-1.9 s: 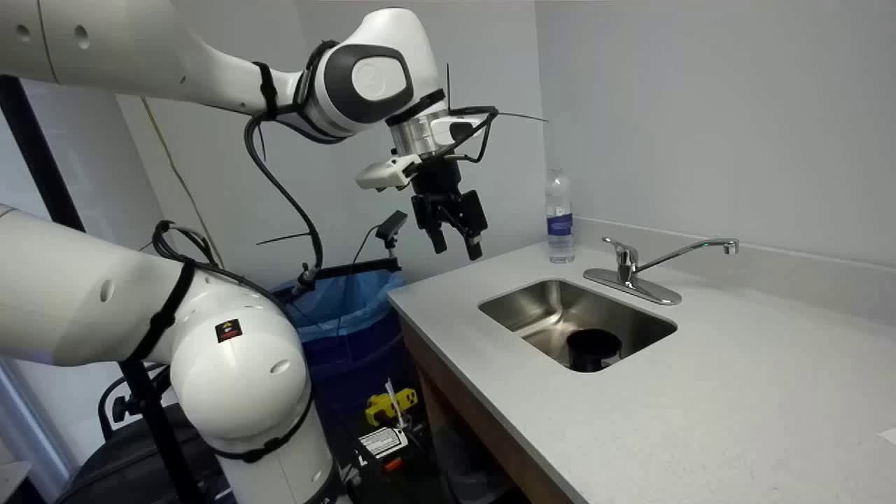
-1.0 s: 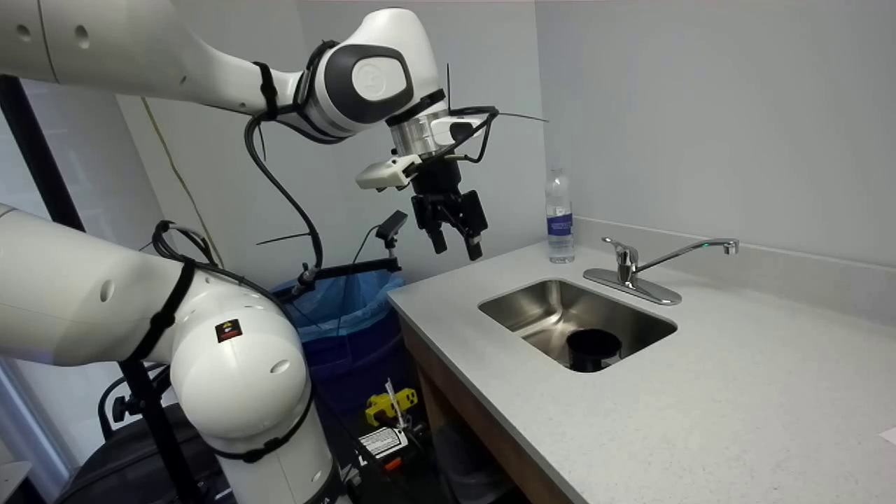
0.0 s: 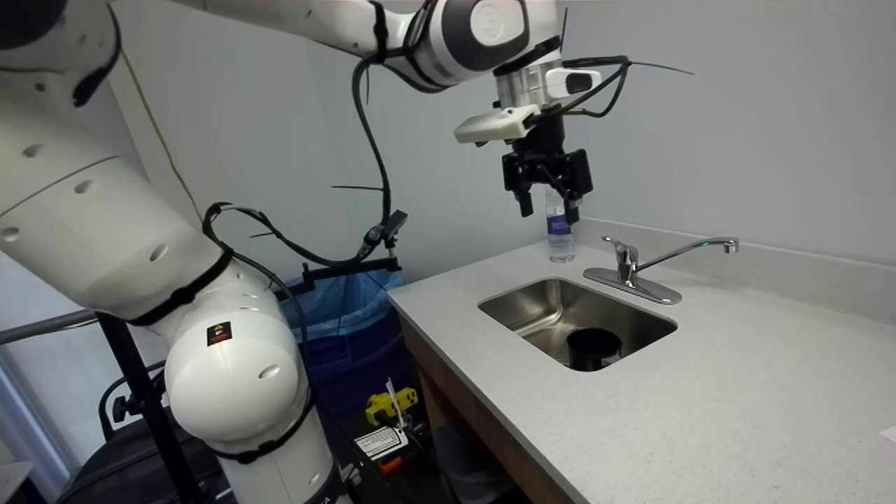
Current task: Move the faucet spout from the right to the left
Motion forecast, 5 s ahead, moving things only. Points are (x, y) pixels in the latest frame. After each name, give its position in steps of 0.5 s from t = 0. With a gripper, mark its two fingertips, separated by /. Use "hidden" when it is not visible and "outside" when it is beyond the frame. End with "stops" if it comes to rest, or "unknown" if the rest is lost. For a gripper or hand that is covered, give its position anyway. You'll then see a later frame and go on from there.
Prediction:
gripper: (574, 223)/(533, 216) (599, 221)/(556, 215) (604, 233)/(561, 226) (654, 243)/(606, 235) (698, 237)/(646, 233) (709, 228)/(658, 225) (709, 231)/(658, 229) (723, 242)/(671, 241) (732, 233)/(681, 234) (728, 225)/(680, 228) (724, 231)/(677, 234)

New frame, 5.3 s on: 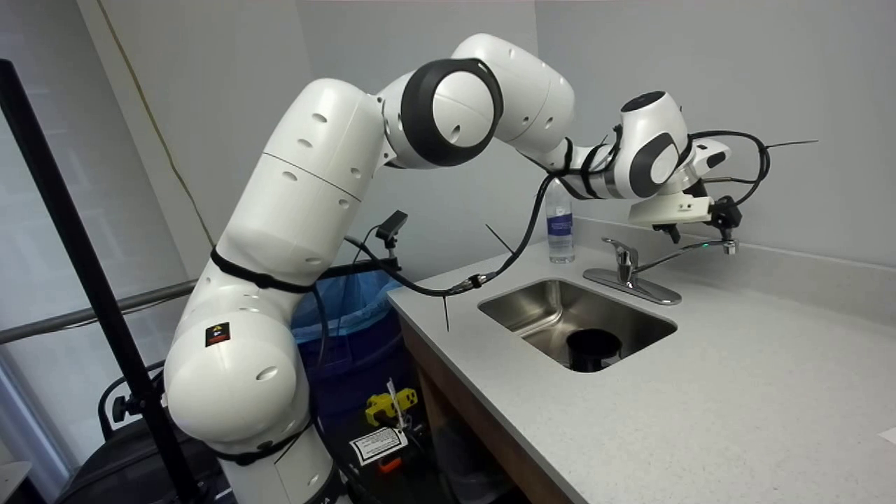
chrome faucet spout: (686, 253) (683, 255) (675, 257) (666, 259) (657, 260) (657, 260) (657, 260) (657, 260) (657, 260) (643, 262) (630, 264)
gripper: (725, 239)/(679, 241) (723, 246)/(676, 247) (706, 251)/(657, 252) (688, 255)/(639, 257) (652, 253)/(607, 254) (627, 258)/(584, 257) (656, 234)/(610, 236) (679, 243)/(631, 246) (677, 257)/(630, 257) (659, 264)/(611, 262) (638, 259)/(591, 258)

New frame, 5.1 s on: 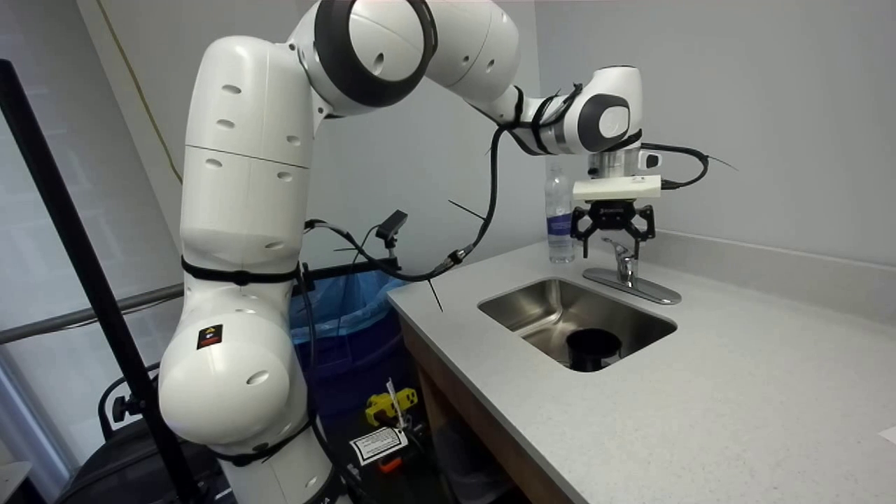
chrome faucet spout: (629, 265) (613, 263) (610, 263) (595, 260) (592, 259) (591, 259) (591, 259) (591, 259) (589, 258) (583, 256) (582, 251)
gripper: (635, 259)/(589, 258) (619, 258)/(574, 256) (617, 258)/(572, 256) (595, 255)/(553, 253) (591, 259)/(550, 257) (594, 267)/(553, 264) (598, 268)/(557, 266) (598, 271)/(556, 268) (587, 263)/(546, 261) (576, 260)/(537, 259) (553, 255)/(517, 254)

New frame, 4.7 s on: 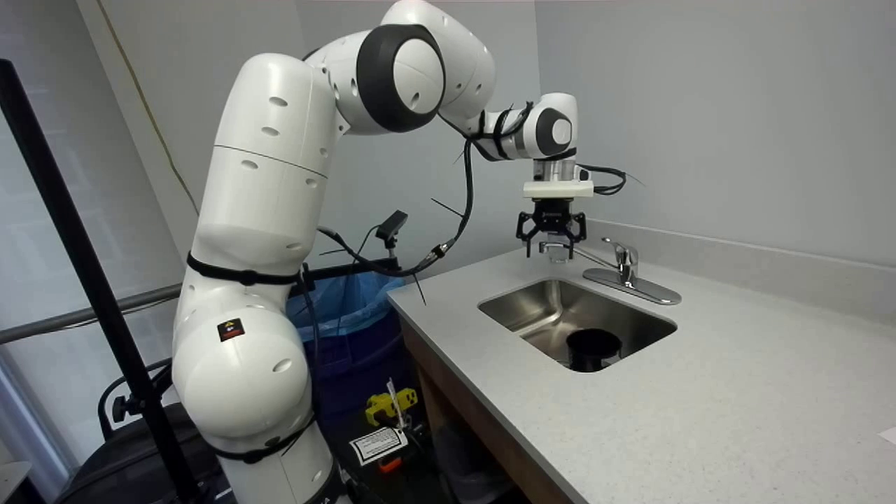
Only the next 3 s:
gripper: (569, 258)/(531, 257) (547, 252)/(512, 252) (544, 240)/(510, 241) (550, 231)/(516, 232) (584, 212)/(545, 213) (592, 204)/(550, 203) (592, 204)/(549, 205)

